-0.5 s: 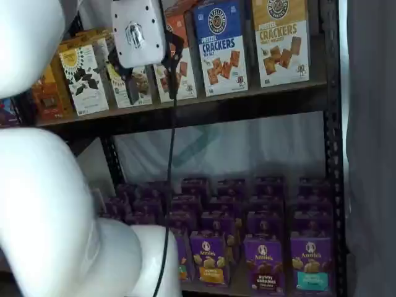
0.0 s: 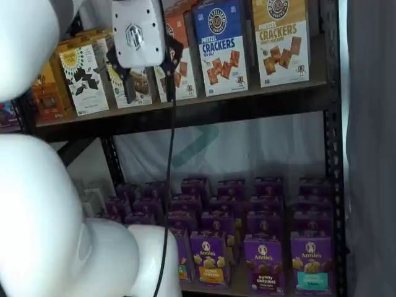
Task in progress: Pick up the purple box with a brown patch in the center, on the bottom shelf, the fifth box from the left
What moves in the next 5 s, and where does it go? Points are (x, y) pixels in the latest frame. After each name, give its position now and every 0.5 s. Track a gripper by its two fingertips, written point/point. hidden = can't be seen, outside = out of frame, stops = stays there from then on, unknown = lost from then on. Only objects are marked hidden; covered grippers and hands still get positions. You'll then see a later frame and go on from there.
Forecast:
gripper: (132, 96)/(169, 95) (145, 110)/(180, 105) (156, 131)/(190, 126) (167, 157)/(199, 155) (181, 189)/(211, 187) (190, 209)/(219, 209) (195, 224)/(223, 225) (199, 232)/(227, 233) (207, 244)/(234, 245) (223, 252)/(249, 253) (234, 239)/(259, 239)

